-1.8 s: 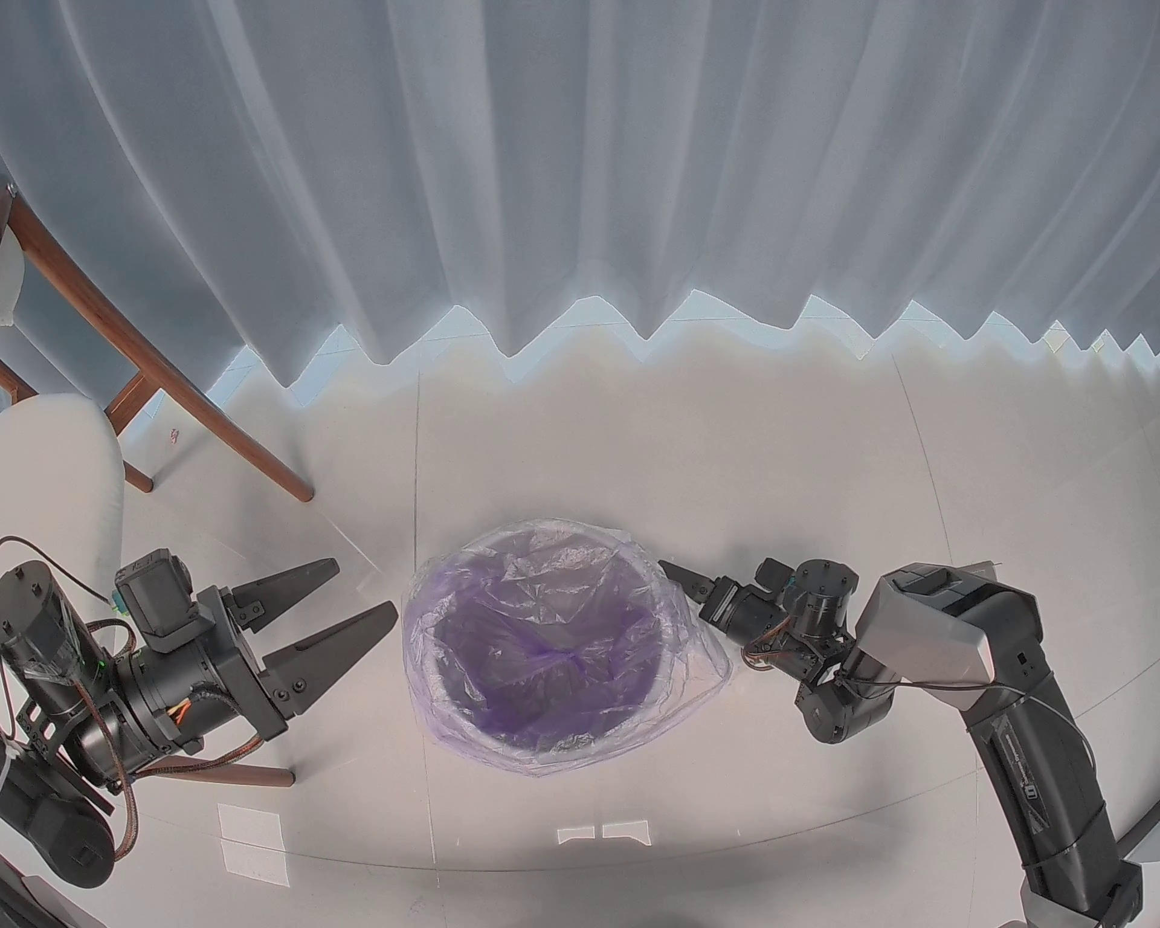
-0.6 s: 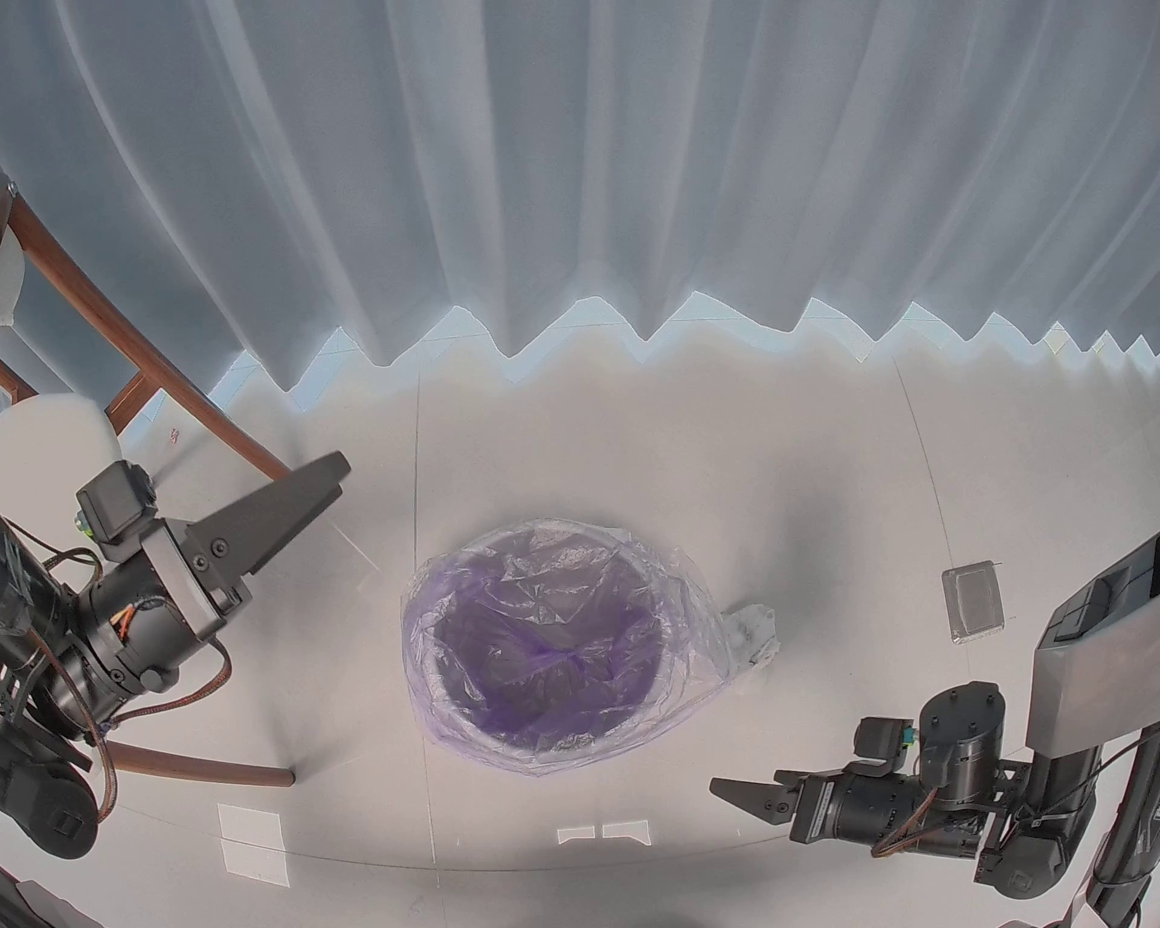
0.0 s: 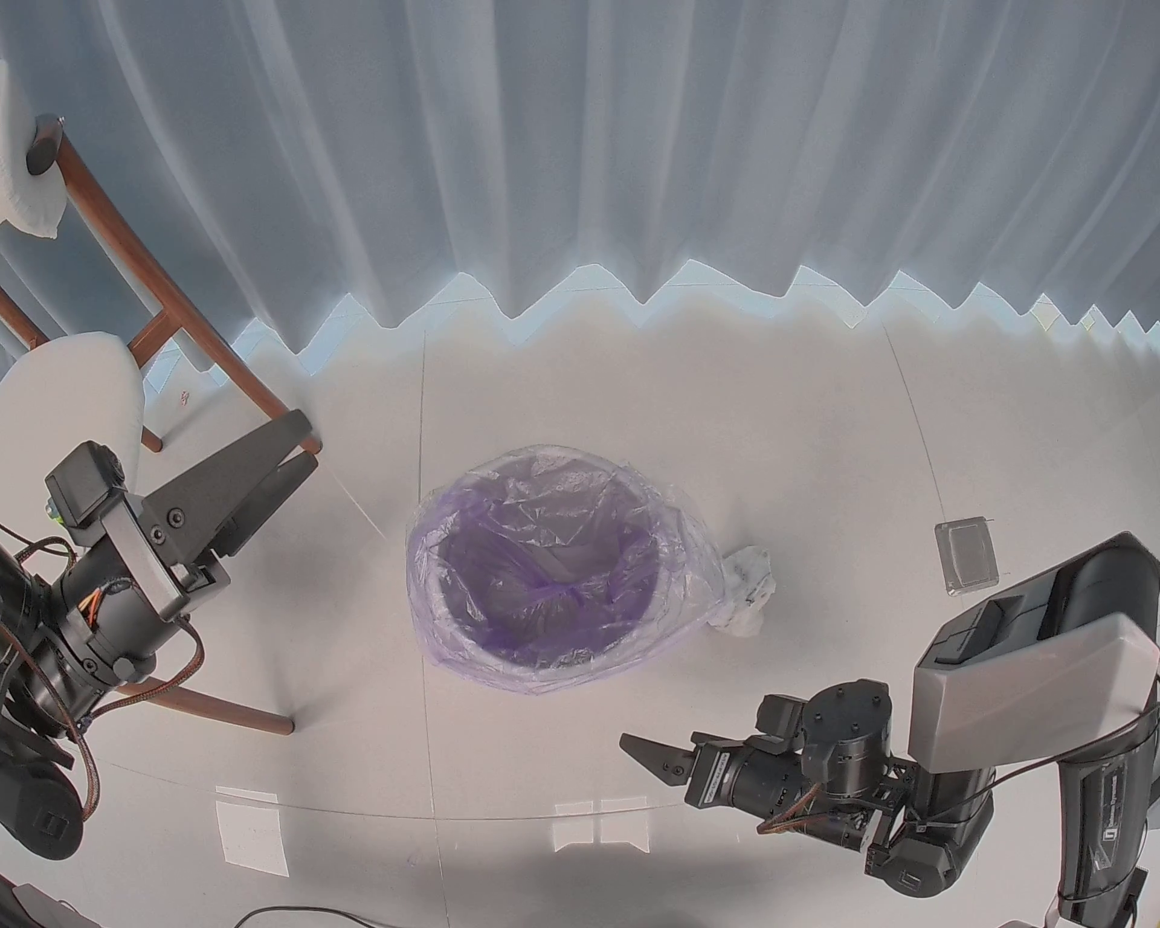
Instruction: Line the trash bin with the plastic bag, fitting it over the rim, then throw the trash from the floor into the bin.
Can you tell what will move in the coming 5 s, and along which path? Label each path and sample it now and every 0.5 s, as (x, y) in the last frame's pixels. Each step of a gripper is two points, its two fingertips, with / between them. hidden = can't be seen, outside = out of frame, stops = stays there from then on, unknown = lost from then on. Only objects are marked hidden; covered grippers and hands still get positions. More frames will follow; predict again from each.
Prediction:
robot's left gripper: (306, 457)/(295, 426) (314, 471)/(306, 443) (318, 481)/(312, 455) (324, 489)/(323, 463) (330, 499)/(331, 474) (349, 529)/(360, 504) (394, 623)/(432, 603) (370, 656)/(439, 675) (346, 687)/(404, 675) (369, 666)/(405, 622) (401, 658)/(436, 615)
robot's right gripper: (629, 740)/(698, 740) (663, 632)/(723, 651) (674, 582)/(725, 610) (682, 600)/(733, 622) (667, 618)/(726, 632) (674, 621)/(732, 639) (765, 601)/(811, 639) (904, 564)/(917, 604) (796, 635)/(838, 656) (666, 690)/(721, 705) (668, 685)/(725, 701)

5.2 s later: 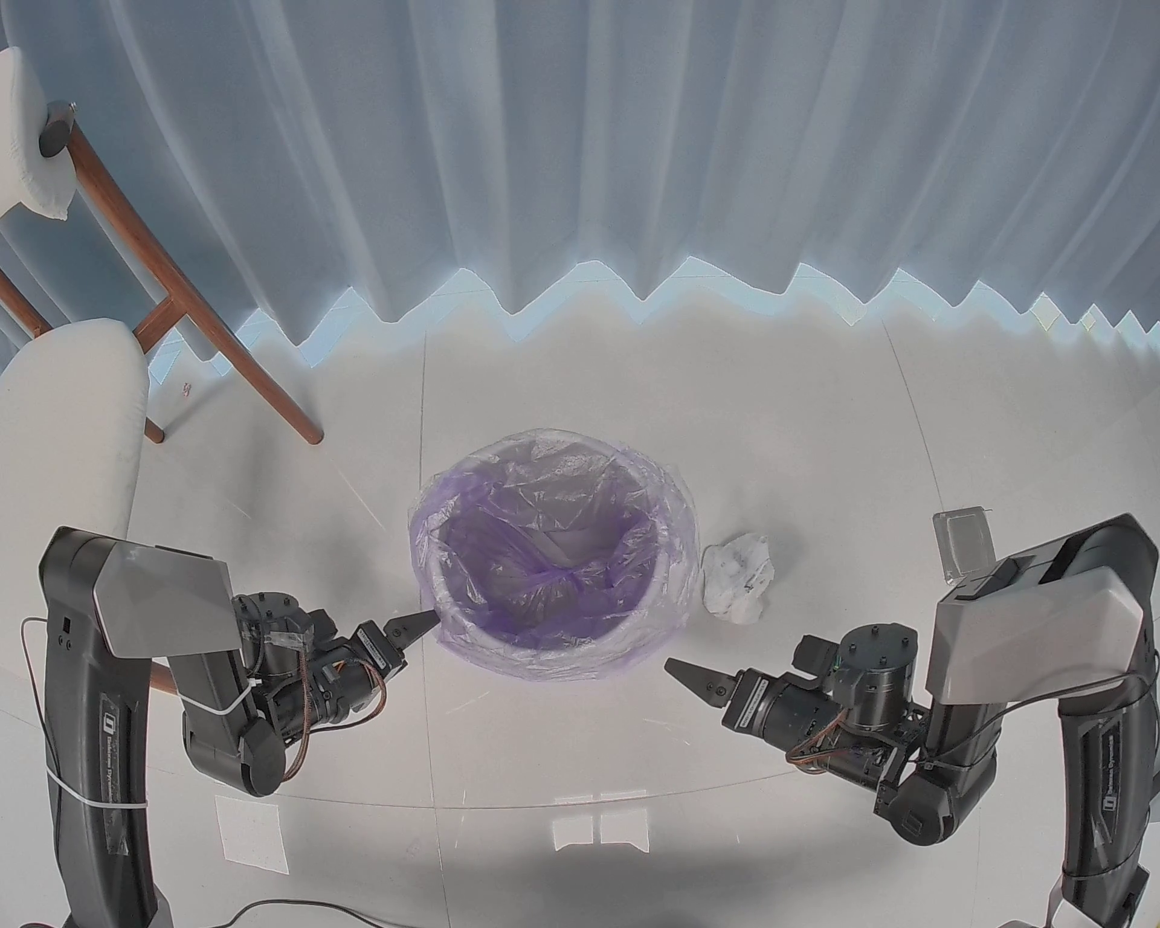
round white trash bin: (546, 549) (546, 549) (546, 549) (546, 549) (546, 549) (548, 546) (553, 541) (560, 529) stops
purple plastic bag: (551, 555) (551, 555) (551, 555) (551, 555) (551, 555) (554, 552) (559, 546) (568, 533) stops
robot's left gripper: (405, 660)/(440, 617) (411, 661)/(450, 618) (392, 654)/(440, 613) (376, 698)/(433, 666) (406, 679)/(457, 648) (427, 661)/(472, 623) (436, 662)/(484, 620) (425, 637)/(477, 595) (411, 640)/(466, 601) (378, 617)/(432, 575) (362, 489)/(410, 437)
robot's right gripper: (674, 668)/(730, 686) (681, 649)/(738, 669) (682, 627)/(738, 648) (684, 622)/(739, 644) (685, 617)/(741, 640) (686, 618)/(741, 641) (684, 623)/(740, 645) (681, 635)/(738, 656) (678, 647)/(736, 667) (675, 661)/(733, 682) (630, 676)/(695, 691)

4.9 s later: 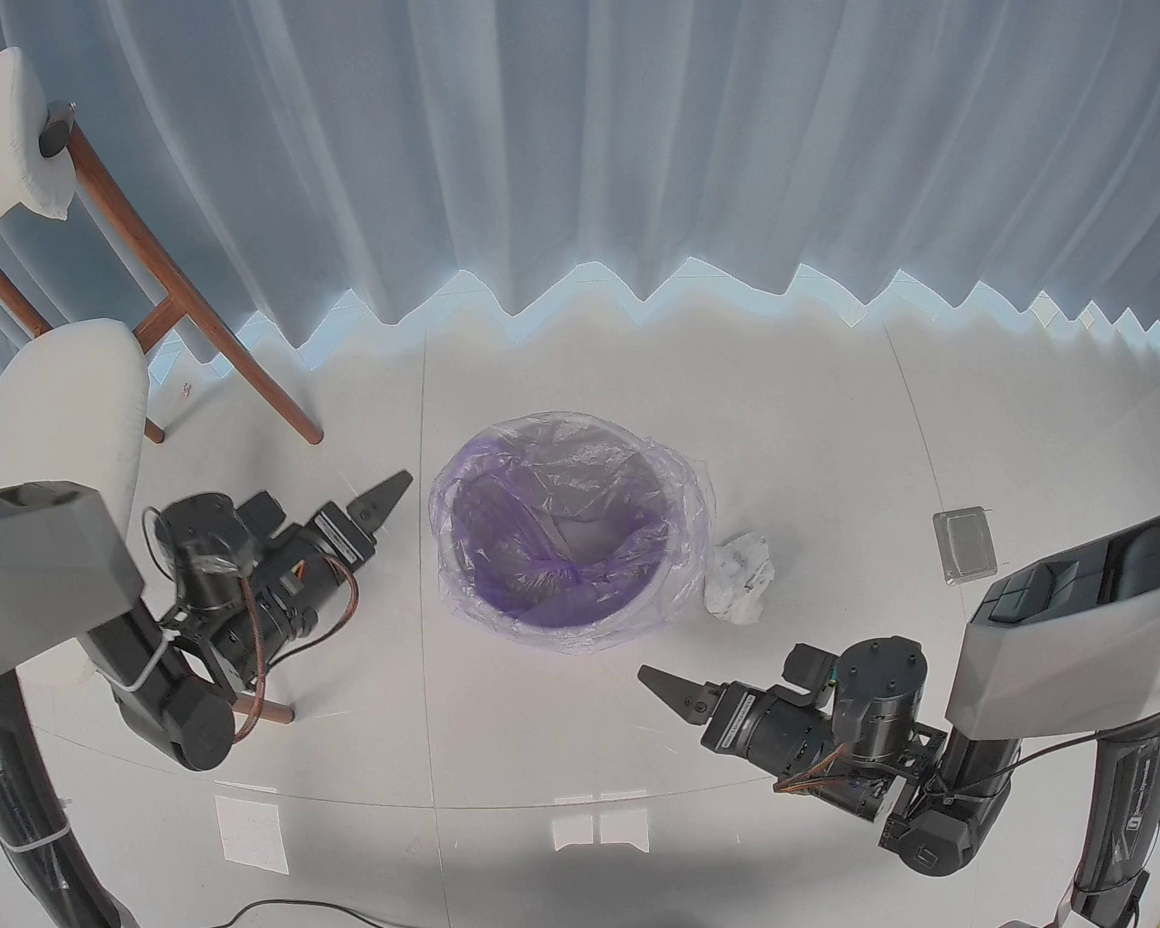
round white trash bin: (560, 529) (560, 529) (560, 529) (560, 527) (559, 511) (558, 492) (558, 491) (558, 491) (558, 491) (558, 491) (560, 519)
purple plastic bag: (569, 531) (569, 531) (569, 531) (569, 529) (569, 515) (569, 499) (569, 500) (569, 500) (569, 500) (569, 500) (568, 523)
robot's left gripper: (358, 518)/(407, 470) (300, 386)/(332, 299) (242, 320)/(248, 212) (244, 325)/(249, 218) (244, 327)/(250, 220) (246, 331)/(252, 226) (252, 339)/(255, 237) (260, 369)/(274, 266) (248, 347)/(255, 238) (244, 351)/(242, 244) (251, 366)/(251, 263)
robot's right gripper: (646, 676)/(708, 693) (556, 698)/(630, 689) (564, 680)/(631, 677) (564, 637)/(624, 645) (577, 628)/(633, 651) (591, 602)/(643, 641) (582, 636)/(641, 673) (573, 612)/(647, 652) (594, 542)/(672, 584) (588, 519)/(664, 558) (615, 541)/(666, 567)

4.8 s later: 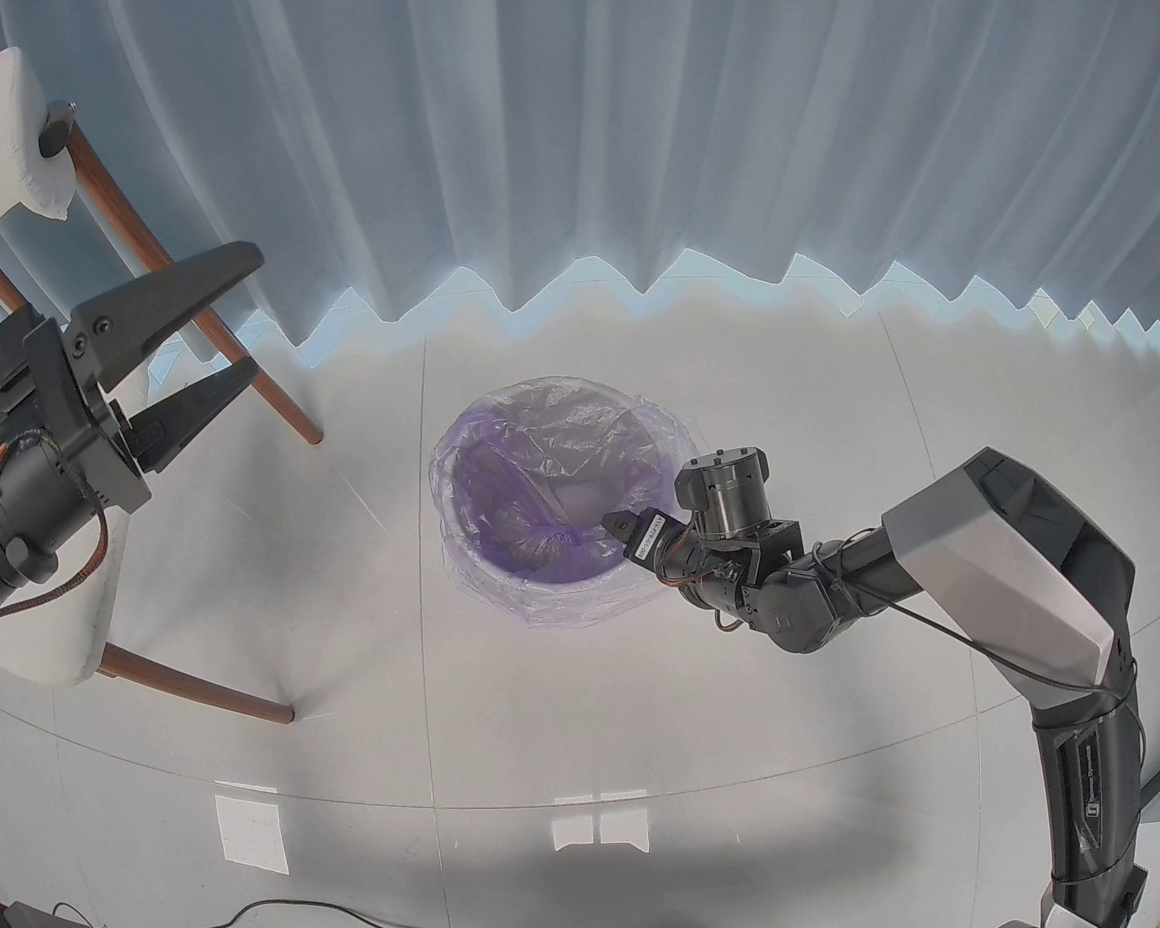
round white trash bin: (558, 491) (563, 561) (590, 631) (623, 658) (616, 643) stops
purple plastic bag: (569, 500) (567, 557) (589, 625) (620, 645) (614, 634) stops
robot's left gripper: (249, 361)/(248, 257) (253, 368)/(252, 265) (265, 390)/(261, 295) (272, 407)/(275, 326) (302, 458)/(322, 391) (352, 573)/(398, 530) (380, 674)/(437, 673) (411, 666)/(465, 673) (445, 659)/(503, 664) (427, 662)/(492, 658) (406, 652)/(473, 641)
robot's right gripper: (609, 525)/(680, 563) (643, 577)/(653, 580) (695, 604)/(707, 601) (647, 603)/(710, 587) (645, 561)/(725, 550) (769, 441)/(821, 480) (917, 475)/(936, 531) (946, 464)/(955, 520) (956, 454)/(963, 511) (960, 451)/(966, 508) (954, 462)/(962, 518)

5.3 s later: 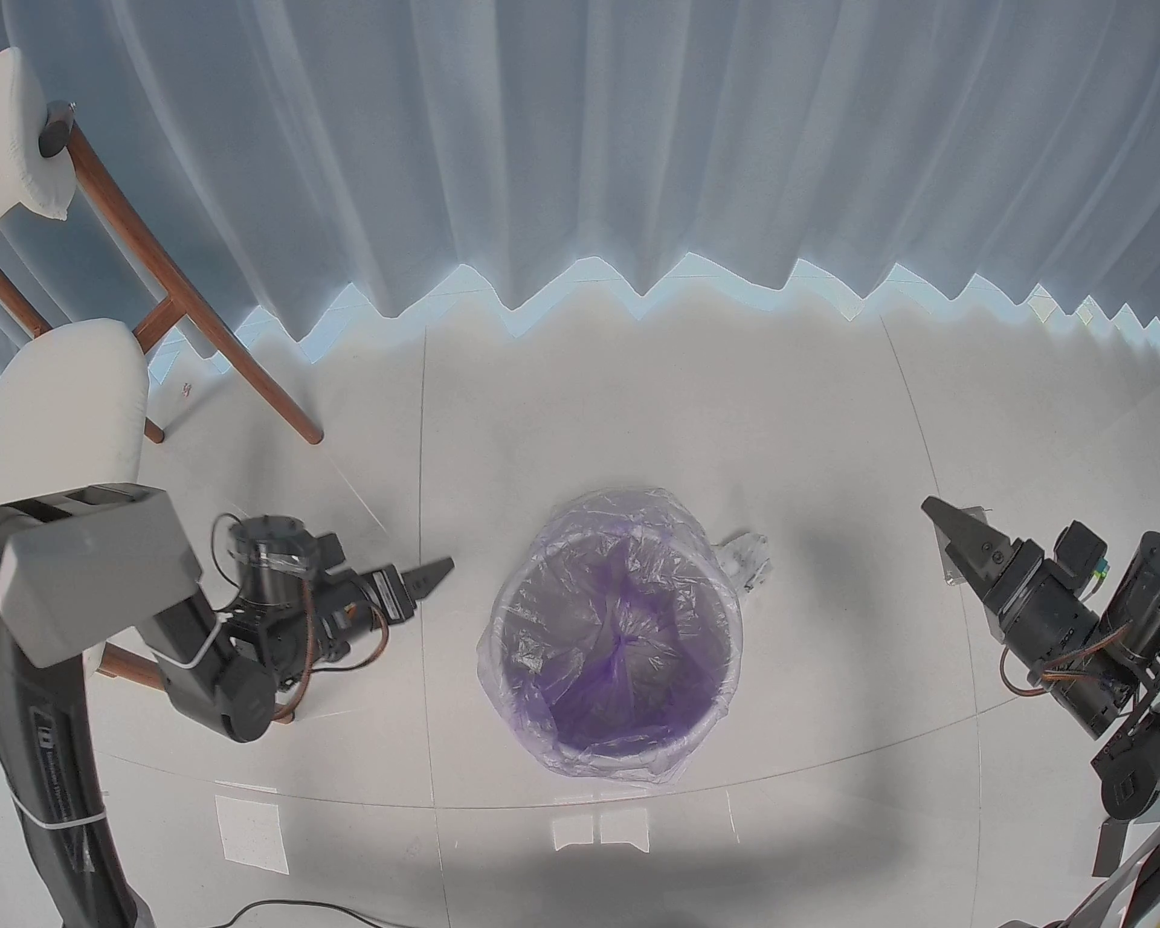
round white trash bin: (616, 643) (616, 643) (616, 643) (616, 643) (575, 635) (533, 627) (500, 620) stops
purple plastic bag: (613, 634) (613, 634) (613, 634) (613, 634) (573, 627) (534, 619) (502, 613) stops
robot's left gripper: (384, 574)/(448, 555) (322, 435)/(371, 408) (279, 427)/(298, 416) (278, 437)/(289, 435) (281, 444)/(294, 444) (286, 452)/(299, 455) (291, 461)/(306, 465) (301, 493)/(324, 496) (311, 507)/(336, 517) (323, 524)/(349, 538) (326, 530)/(353, 546)
robot's right gripper: (928, 513)/(950, 557) (839, 635)/(900, 641) (752, 699)/(821, 684) (714, 671)/(781, 654) (675, 644)/(742, 625) (612, 619)/(682, 601) (714, 550)/(780, 548) (795, 526)/(850, 523) (763, 535)/(820, 526) (747, 571)/(790, 563) (771, 562)/(776, 562)

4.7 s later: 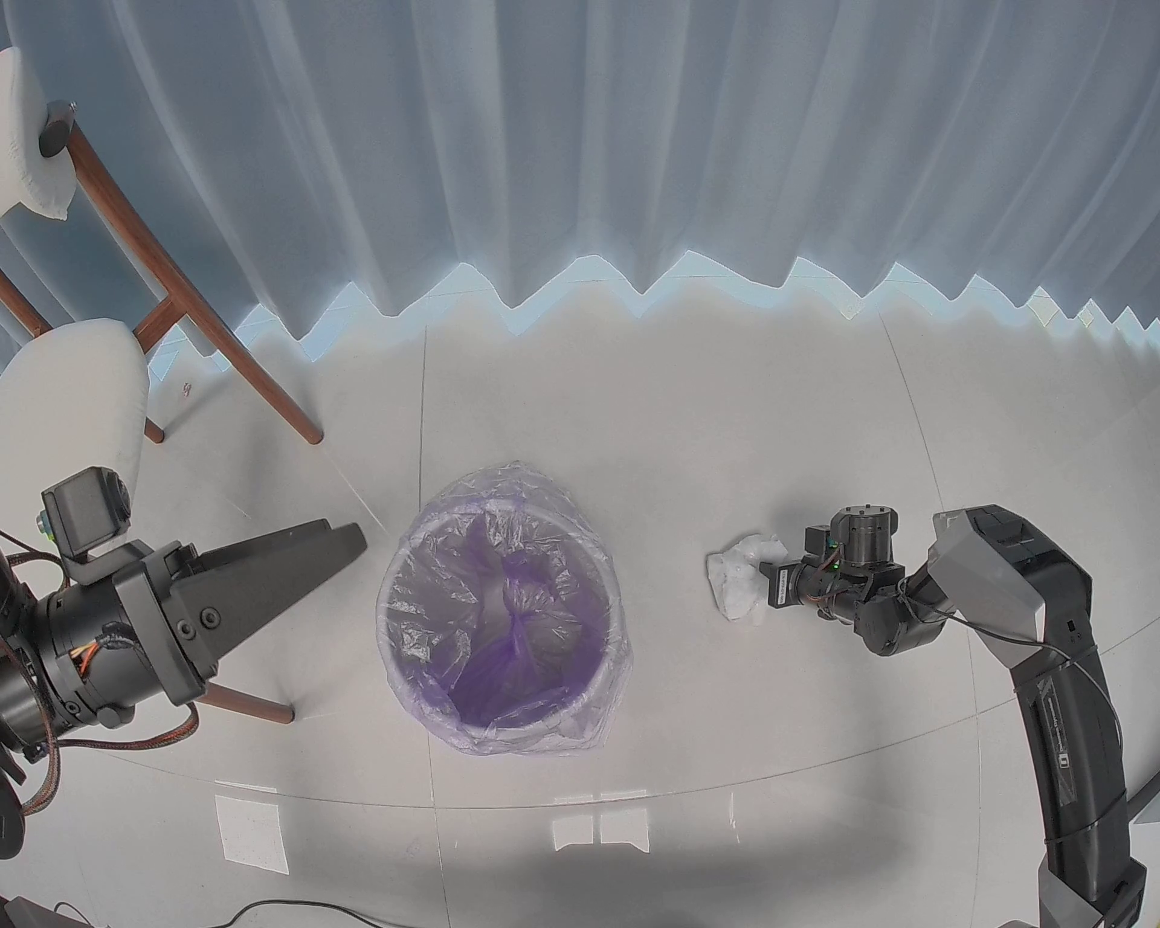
round white trash bin: (500, 620) (500, 620) (500, 620) (506, 622) (591, 622) (669, 627) (670, 631) stops
purple plastic bag: (502, 613) (502, 613) (502, 613) (507, 614) (587, 613) (663, 618) stops
crumpled white paper: (747, 576) (734, 593) (720, 609) (685, 647) (678, 652) (689, 620) (687, 629) (686, 638) stops
robot's left gripper: (324, 526)/(351, 541) (328, 532)/(356, 548) (328, 543)/(362, 554) (326, 537)/(367, 535) (329, 537)/(358, 556) (316, 538)/(324, 620) (318, 546)/(326, 632) (317, 545)/(325, 631) (320, 549)/(342, 643) (263, 490)/(315, 543) (134, 590)/(192, 638)
robot's right gripper: (765, 568)/(772, 567) (770, 568)/(775, 569) (756, 593)/(760, 595) (721, 635)/(724, 636) (711, 637)/(715, 637) (717, 610)/(723, 610) (712, 608)/(730, 608) (674, 608)/(740, 610) (771, 616)/(840, 621) (954, 613)/(1010, 608) (1072, 723)/(1118, 694)

